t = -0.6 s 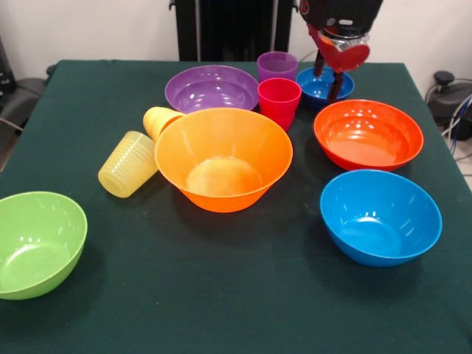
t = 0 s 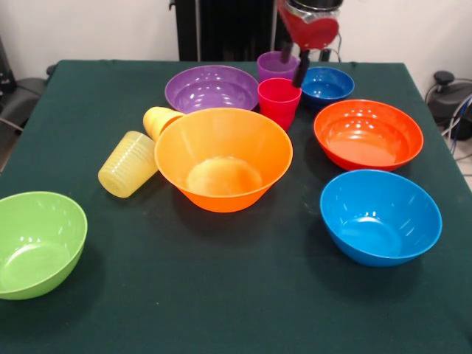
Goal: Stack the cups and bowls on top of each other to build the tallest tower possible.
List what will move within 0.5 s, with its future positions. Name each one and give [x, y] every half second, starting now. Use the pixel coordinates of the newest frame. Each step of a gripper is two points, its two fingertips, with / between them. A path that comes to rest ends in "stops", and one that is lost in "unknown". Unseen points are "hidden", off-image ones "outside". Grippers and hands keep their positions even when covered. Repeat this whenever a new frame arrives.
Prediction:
robot gripper: [284, 62]/[296, 86] [258, 53]/[269, 77]

